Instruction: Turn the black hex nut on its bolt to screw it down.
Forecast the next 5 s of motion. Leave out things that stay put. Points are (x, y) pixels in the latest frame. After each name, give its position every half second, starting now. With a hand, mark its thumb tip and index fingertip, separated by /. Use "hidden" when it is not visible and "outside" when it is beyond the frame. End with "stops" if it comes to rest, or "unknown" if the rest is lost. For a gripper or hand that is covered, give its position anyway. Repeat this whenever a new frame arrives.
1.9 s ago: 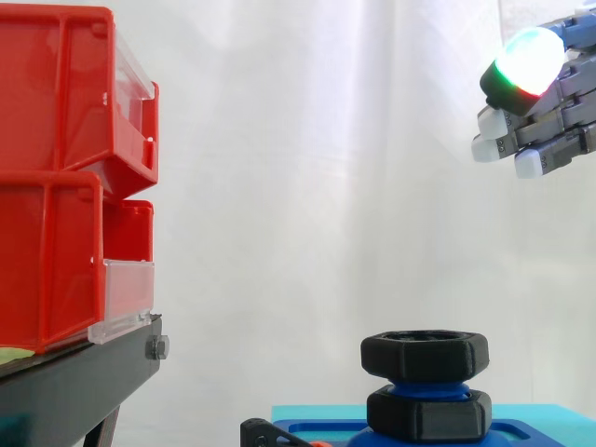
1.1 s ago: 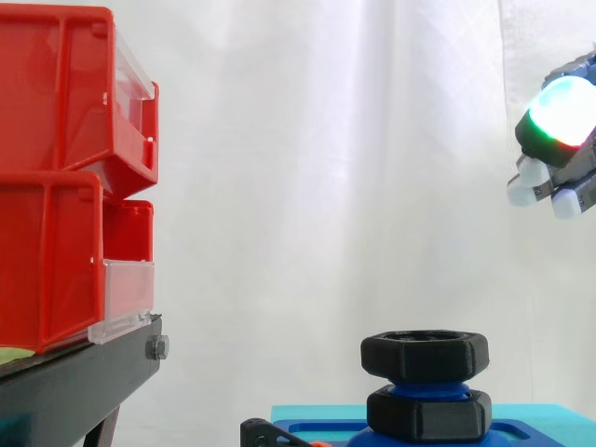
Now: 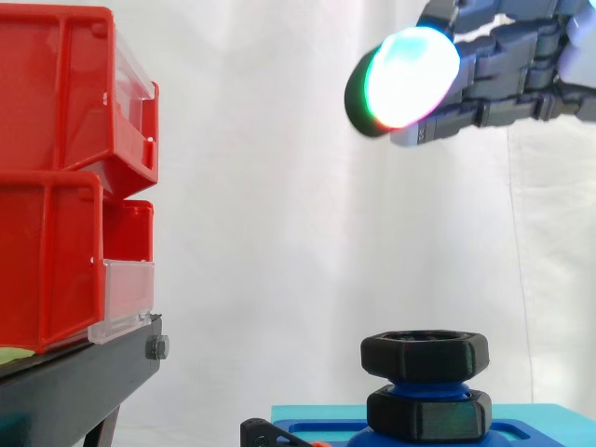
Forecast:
five-fingered robot hand: (594, 9)/(393, 114) (540, 177)/(307, 296) (485, 250)/(285, 345) (447, 306)/(293, 379) (439, 277)/(311, 343) (453, 281)/(336, 348) (462, 293)/(355, 359) (456, 281)/(349, 344) (447, 254)/(343, 315) (460, 226)/(334, 297) (518, 221)/(344, 318)

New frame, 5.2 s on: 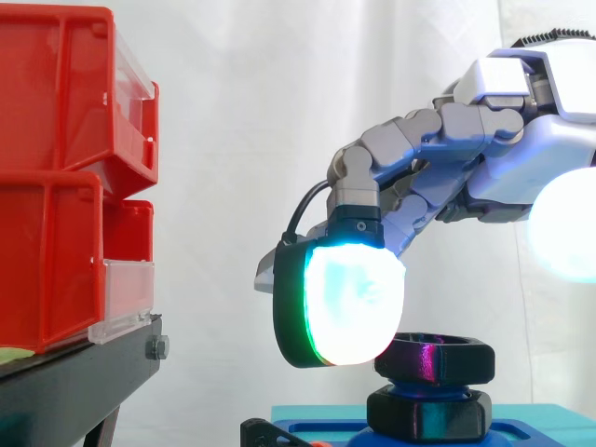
five-fingered robot hand: (549, 233)/(359, 343) (548, 247)/(369, 348) (535, 261)/(376, 346) (530, 272)/(370, 346) (525, 282)/(364, 346) (513, 282)/(362, 338) (508, 264)/(365, 317) (519, 264)/(360, 317) (536, 282)/(356, 336) (553, 299)/(351, 356) (541, 321)/(354, 369)

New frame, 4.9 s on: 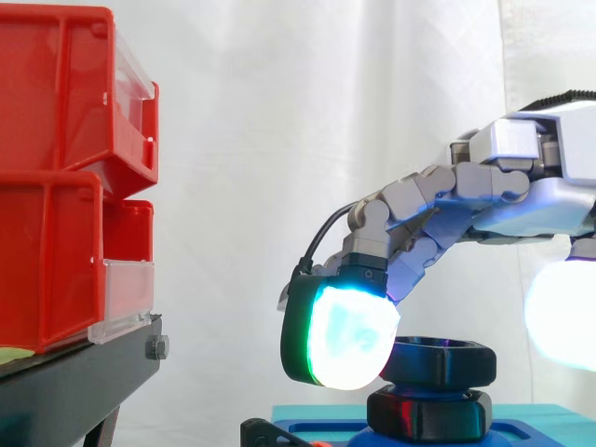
five-fingered robot hand: (544, 320)/(354, 371) (527, 324)/(354, 360) (510, 298)/(370, 337) (500, 245)/(349, 289) (520, 229)/(340, 288) (531, 330)/(332, 389) (520, 311)/(322, 370) (501, 315)/(354, 367) (501, 320)/(361, 368) (492, 214)/(359, 342) (485, 206)/(348, 305)

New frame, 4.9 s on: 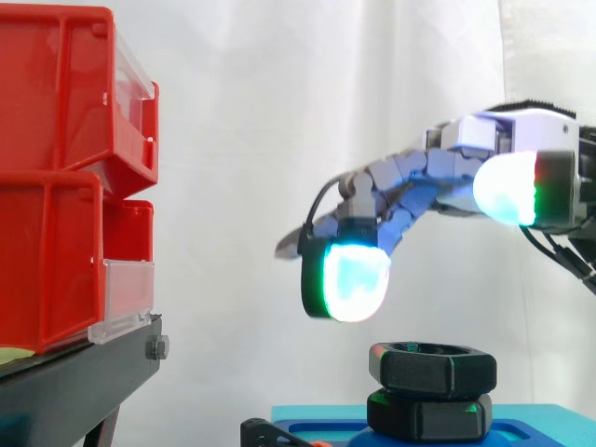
five-fingered robot hand: (488, 191)/(357, 307) (473, 268)/(313, 295) (507, 330)/(313, 349) (513, 345)/(326, 359) (520, 359)/(340, 368) (507, 351)/(349, 360) (505, 322)/(354, 348) (506, 289)/(355, 327) (508, 275)/(346, 311) (508, 352)/(324, 390) (507, 375)/(324, 410)

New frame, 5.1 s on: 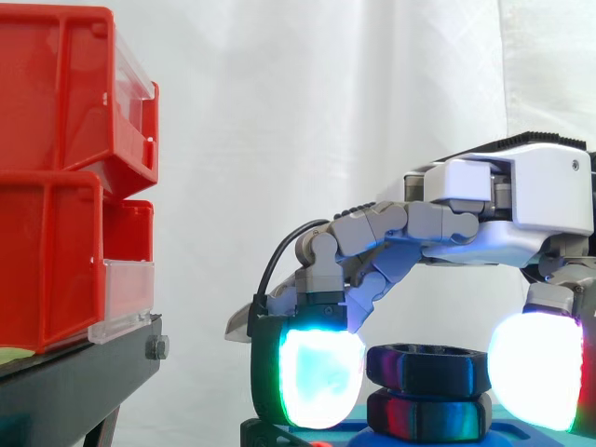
five-fingered robot hand: (507, 376)/(325, 410) (503, 358)/(333, 393) (495, 335)/(349, 384) (491, 315)/(355, 365) (491, 285)/(352, 337) (493, 269)/(330, 343) (500, 273)/(336, 361) (508, 280)/(350, 381) (512, 285)/(356, 394) (501, 294)/(341, 385) (502, 286)/(346, 369)

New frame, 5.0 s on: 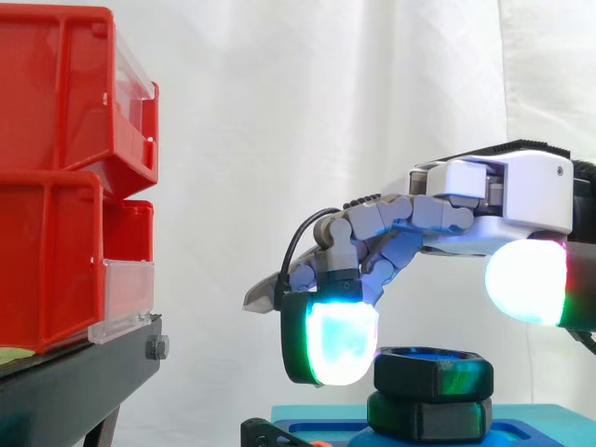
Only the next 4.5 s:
five-fingered robot hand: (502, 286)/(346, 369) (497, 230)/(323, 331) (505, 231)/(315, 342) (516, 268)/(334, 369) (508, 277)/(344, 366) (503, 277)/(350, 357) (500, 264)/(357, 336) (488, 212)/(333, 299) (494, 263)/(333, 330) (505, 341)/(341, 379)

